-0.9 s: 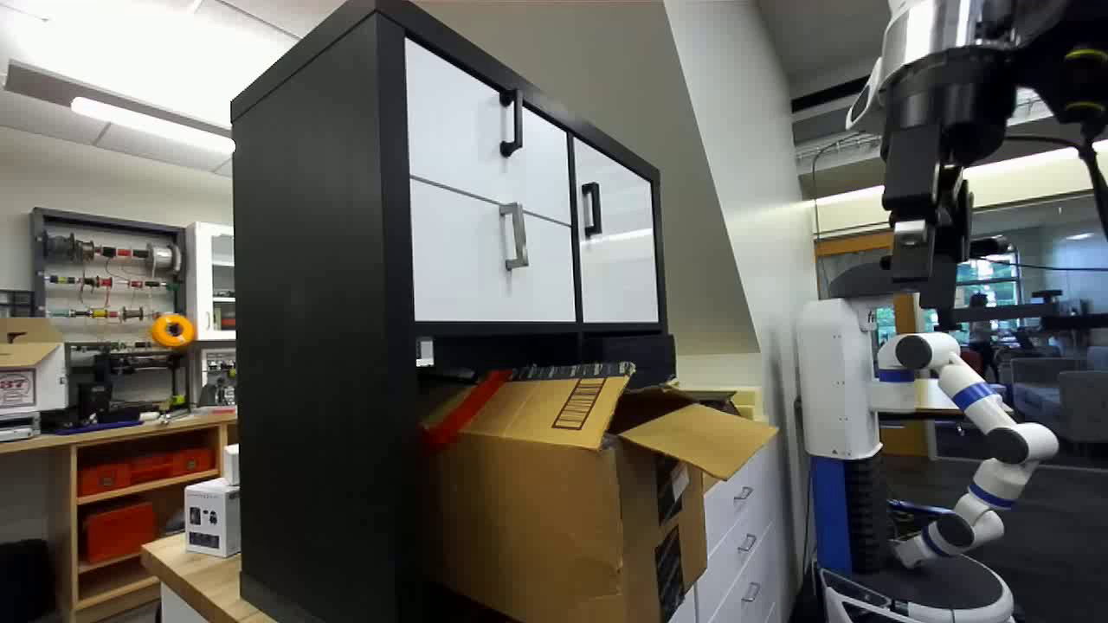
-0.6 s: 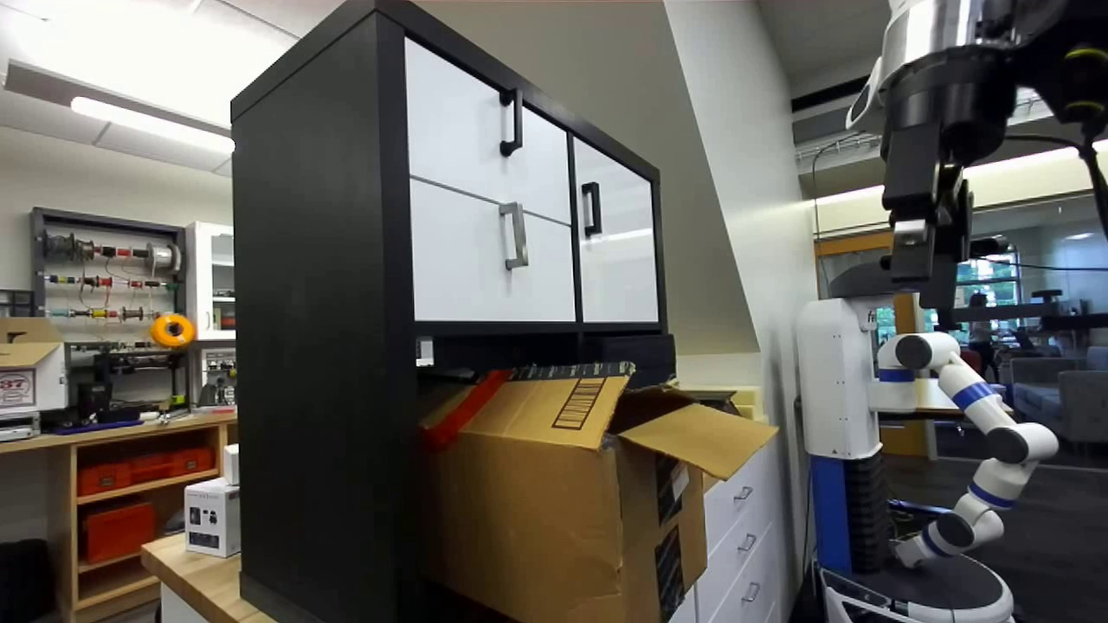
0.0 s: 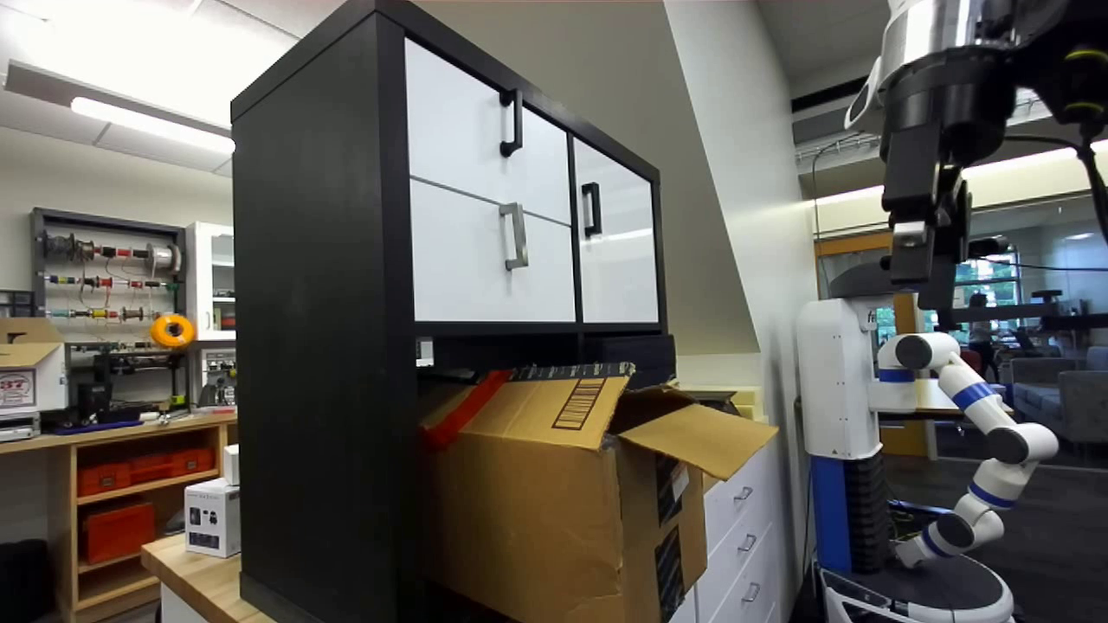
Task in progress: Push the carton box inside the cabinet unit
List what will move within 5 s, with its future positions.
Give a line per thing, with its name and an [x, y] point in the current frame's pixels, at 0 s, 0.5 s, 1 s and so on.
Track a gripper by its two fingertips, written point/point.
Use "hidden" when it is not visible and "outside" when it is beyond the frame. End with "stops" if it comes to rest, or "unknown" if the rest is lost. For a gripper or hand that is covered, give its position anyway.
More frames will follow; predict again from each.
brown cardboard box: [561, 502] [561, 502] [561, 502] [560, 502] [560, 502] [557, 502] [548, 502] [538, 502] [500, 496] [474, 492] [455, 488]
gripper: [931, 307]/[907, 284] [836, 338]/[809, 322] [774, 399]/[749, 403] [753, 426]/[733, 437] [747, 460]/[727, 476] [715, 482]/[696, 495] [682, 491]/[673, 497] [652, 498]/[651, 498] [602, 498]/[600, 499] [565, 495]/[563, 495] [547, 486]/[546, 486]

